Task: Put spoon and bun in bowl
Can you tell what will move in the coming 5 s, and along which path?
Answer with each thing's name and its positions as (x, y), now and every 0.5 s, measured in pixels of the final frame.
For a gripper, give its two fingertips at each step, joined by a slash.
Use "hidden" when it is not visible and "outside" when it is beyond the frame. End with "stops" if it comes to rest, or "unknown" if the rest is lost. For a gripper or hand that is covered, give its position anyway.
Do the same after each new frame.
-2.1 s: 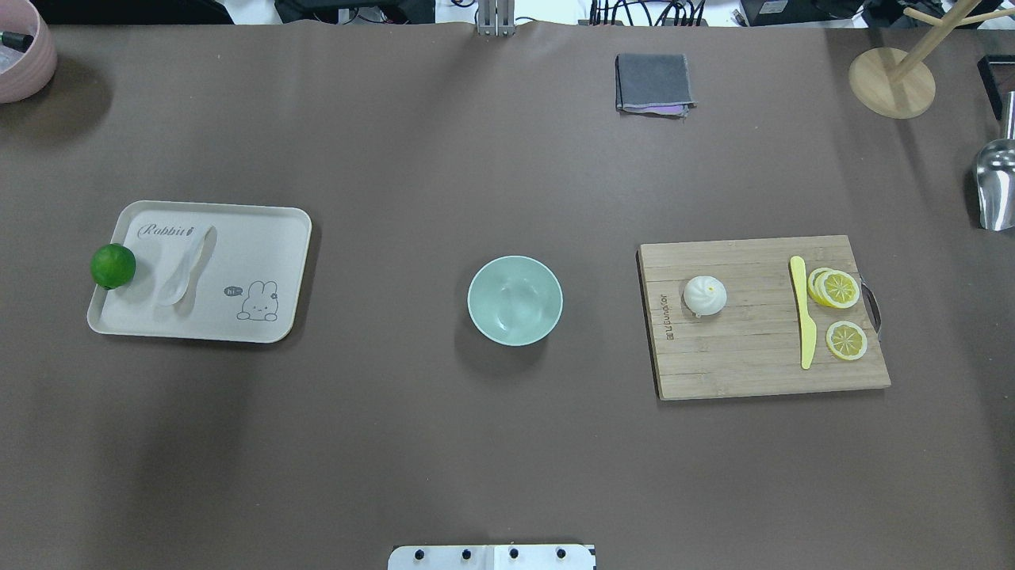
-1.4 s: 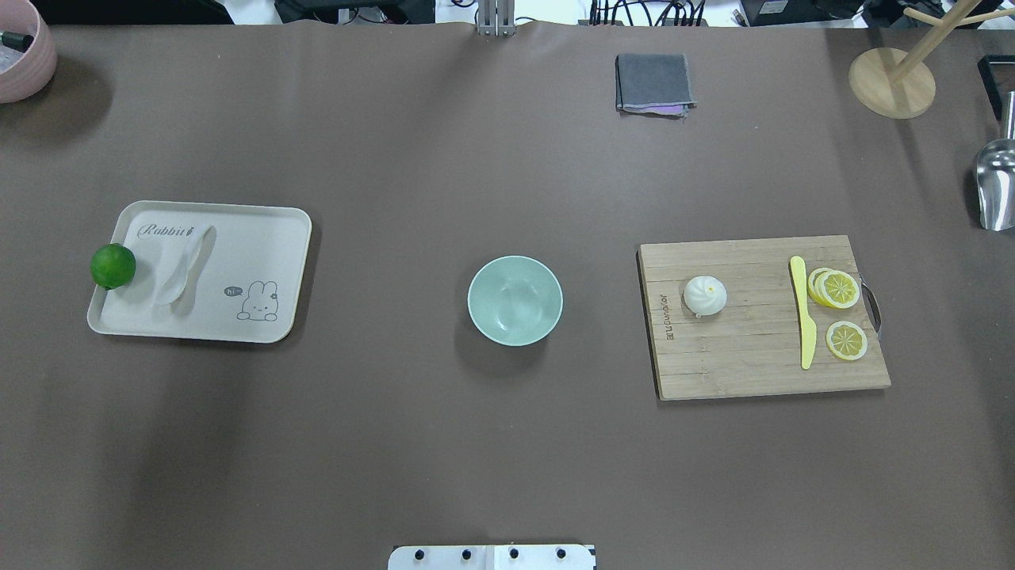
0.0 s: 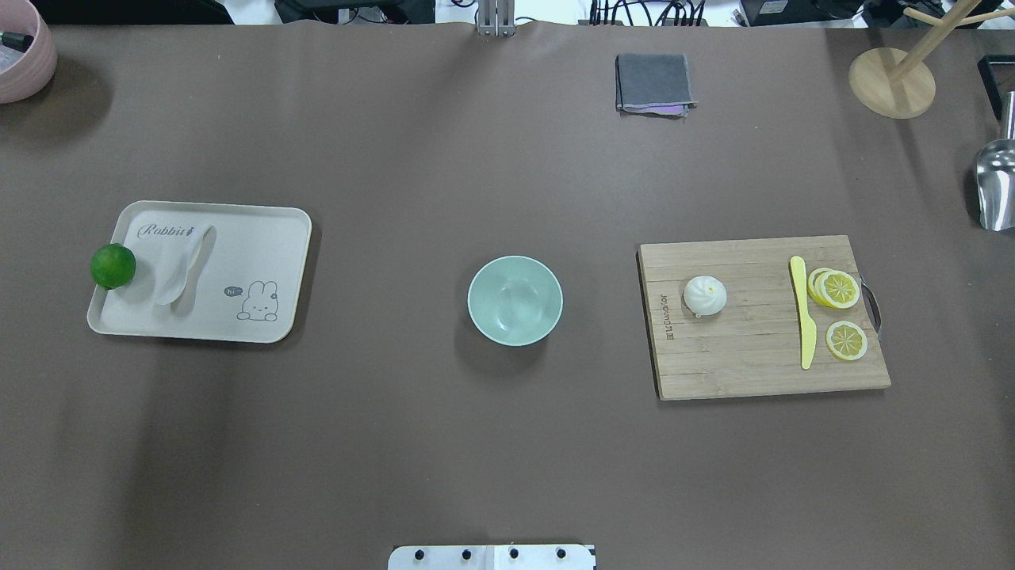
white ceramic spoon: (181, 269) (181, 269) (181, 269) (181, 269) (181, 269) (180, 270) (179, 271) (242, 274) (322, 278) (403, 282) (449, 287)
robot's left gripper: outside outside outside (60, 204)/(116, 209) (149, 214)/(199, 225) (163, 236)/(205, 250) (176, 245)/(200, 254) (205, 249)/(213, 252) (308, 244)/(316, 245) (409, 250)/(418, 250) (458, 256)/(467, 255)
robot's right gripper: outside outside outside (1002, 242)/outside (862, 255)/(911, 250) (787, 270)/(832, 263) (772, 272)/(815, 265) (771, 272)/(814, 264) (739, 287)/(782, 277) (694, 305)/(737, 294) (689, 304)/(721, 295)

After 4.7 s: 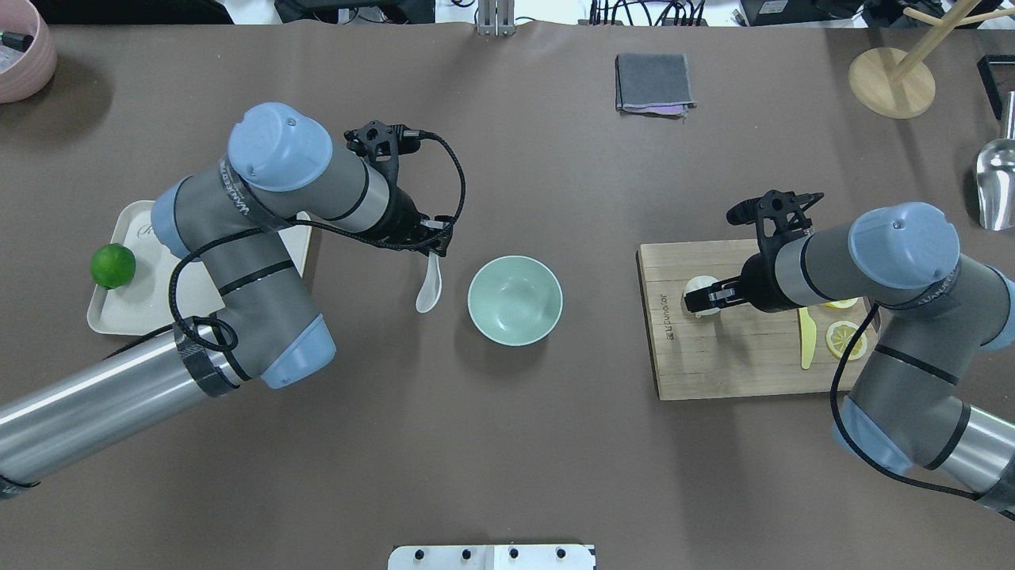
white ceramic spoon: (430, 283) (459, 289) (486, 290) (511, 315) (521, 320) stops
white steamed bun: (704, 296) (703, 295) (697, 291) (675, 271) (642, 260) (593, 256) (534, 268) (533, 312) stops
robot's left gripper: (431, 251)/(440, 251) (462, 256)/(471, 255) (484, 257)/(494, 256) (509, 285)/(519, 284) (504, 297)/(547, 296) (435, 250)/(493, 244) (258, 189)/(311, 182) (173, 183)/(225, 175) (81, 180)/(134, 178) outside/(13, 216) outside
robot's right gripper: (688, 304)/(727, 294) (691, 303)/(721, 295) (698, 297)/(704, 295) (676, 278)/(683, 276) (647, 264)/(652, 263) (597, 253)/(602, 253) (533, 272)/(540, 271) (518, 281)/(566, 276) (667, 241)/(730, 234) (882, 223)/(941, 207) outside

